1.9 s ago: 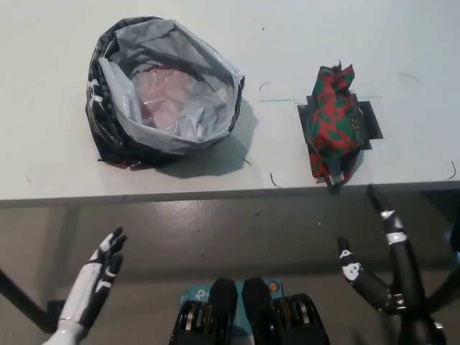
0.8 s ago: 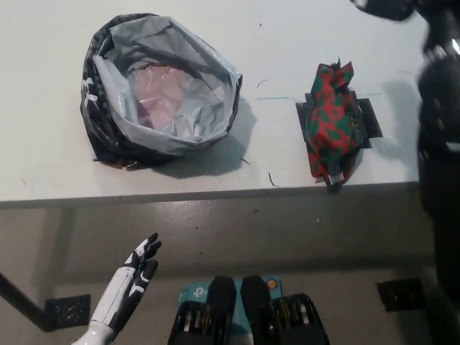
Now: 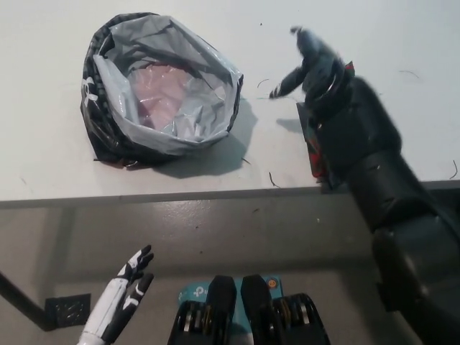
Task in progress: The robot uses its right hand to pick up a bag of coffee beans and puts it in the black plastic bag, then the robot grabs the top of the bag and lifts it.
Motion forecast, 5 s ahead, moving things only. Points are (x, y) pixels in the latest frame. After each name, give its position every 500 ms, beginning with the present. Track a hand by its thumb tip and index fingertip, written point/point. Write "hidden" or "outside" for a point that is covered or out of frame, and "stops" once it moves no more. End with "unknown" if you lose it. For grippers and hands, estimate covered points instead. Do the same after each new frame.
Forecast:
red and green coffee bag: (333, 124) (336, 124) (336, 124) (336, 125) (336, 126) (336, 126) (336, 126) (333, 127) (323, 128) (326, 128) (331, 127)
left robot hand: (151, 275)/(149, 246) (151, 287)/(149, 259) (149, 288)/(147, 260) (149, 289)/(146, 260) (149, 289)/(145, 260) (149, 289)/(145, 259) (149, 288)/(146, 259) (150, 287)/(146, 257) (150, 285)/(147, 254) (150, 278)/(146, 247) (151, 278)/(147, 247)
right robot hand: (271, 96)/(292, 30) (262, 117)/(284, 55) (291, 85)/(318, 16) (315, 69)/(348, 0) (319, 92)/(352, 21) (313, 105)/(345, 38) (310, 109)/(352, 65) (309, 115)/(354, 79) (300, 117)/(339, 80) (308, 111)/(343, 75) (324, 103)/(353, 86)

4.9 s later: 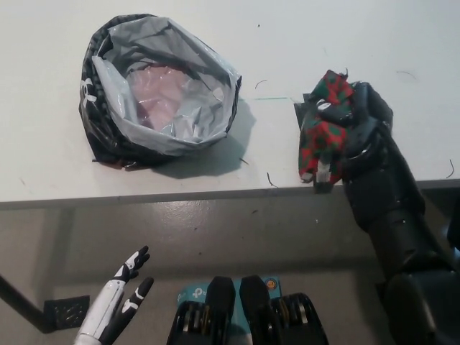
red and green coffee bag: (330, 129) (337, 119) (342, 113) (344, 109) (333, 103) (321, 83) (320, 31) hidden (201, 0) (186, 18) (181, 32)
left robot hand: (151, 278)/(147, 247) (151, 279)/(147, 248) (153, 280)/(147, 248) (153, 280)/(147, 248) (154, 284)/(147, 253) (156, 290)/(147, 260) (157, 295)/(148, 264) (157, 295)/(149, 263) (160, 295)/(150, 262) (164, 295)/(152, 260) (165, 293)/(154, 257)
right robot hand: (318, 104)/(348, 85) (347, 97)/(373, 91) (365, 91)/(386, 93) (376, 89)/(389, 89) (370, 86)/(378, 80) (364, 71)/(368, 61) (375, 26)/(371, 21) (353, 0)/(340, 0) (292, 0)/(277, 0) (244, 0)/(227, 0) (230, 0)/(214, 0)

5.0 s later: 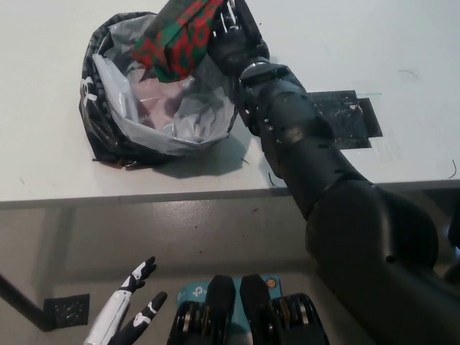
red and green coffee bag: (181, 32) (164, 53) (153, 64) stops
left robot hand: (165, 293)/(154, 257) (169, 290)/(157, 253) (171, 287)/(160, 249) (171, 285)/(161, 247) (170, 285)/(160, 247) (170, 285)/(160, 247) (171, 286)/(161, 248) (171, 289)/(162, 251) (171, 299)/(163, 262) (172, 304)/(163, 266) (173, 305)/(163, 267)
right robot hand: (230, 0)/(214, 0) (187, 4)/(178, 0) (160, 7)/(152, 0) (158, 7)/(145, 0) outside (184, 58)/(183, 0) (188, 112)/(156, 52) (188, 153)/(131, 89) (176, 139)/(118, 69) (187, 128)/(136, 59) (213, 112)/(179, 49)

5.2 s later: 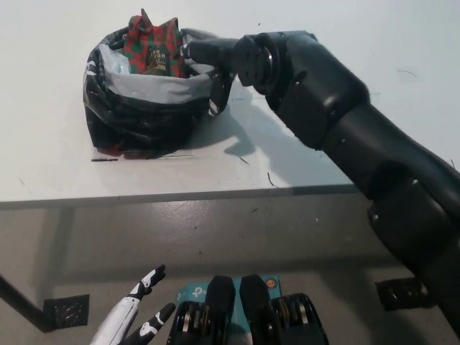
black plastic bag: (154, 91) (155, 91) (158, 92) (156, 85) (175, 70) (190, 65) (203, 33) (185, 5) (168, 0) (156, 0) (115, 22)
left robot hand: (173, 304)/(164, 266) (174, 300)/(165, 262) (175, 298)/(165, 259) (172, 293)/(168, 256) (173, 294)/(169, 256) (176, 291)/(171, 252) (179, 294)/(174, 254) (182, 297)/(179, 257) (185, 299)/(181, 258) (186, 300)/(182, 259) (190, 302)/(184, 260)
right robot hand: (212, 115)/(180, 53) (185, 137)/(139, 79) (182, 119)/(158, 78) (177, 66)/(153, 25) (180, 11)/(171, 3) (198, 0)/(188, 0) (219, 0)/(208, 0) outside outside outside outside

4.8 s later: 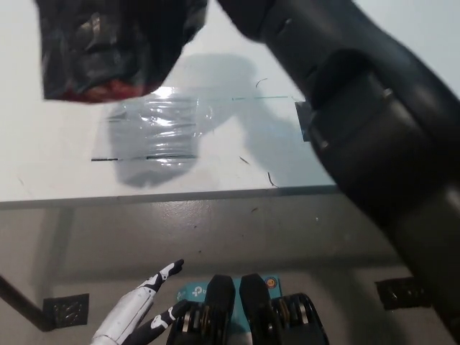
black plastic bag: (119, 11) (110, 38) (147, 53) (169, 76) (175, 86) (177, 85) stops
left robot hand: (188, 302)/(183, 260) (193, 303)/(186, 261) (195, 300)/(190, 258) (199, 294)/(194, 252) (201, 293)/(196, 251) (203, 299)/(198, 256) (199, 302)/(193, 260) (192, 291)/(186, 252) (178, 272)/(171, 236) (158, 260)/(154, 229) (152, 270)/(149, 241)
right robot hand: outside (115, 0)/(104, 0) (151, 2)/(139, 0) (173, 33)/(158, 2) outside outside outside outside (367, 192)/(381, 97) (332, 292)/(359, 206) (309, 304)/(339, 230)

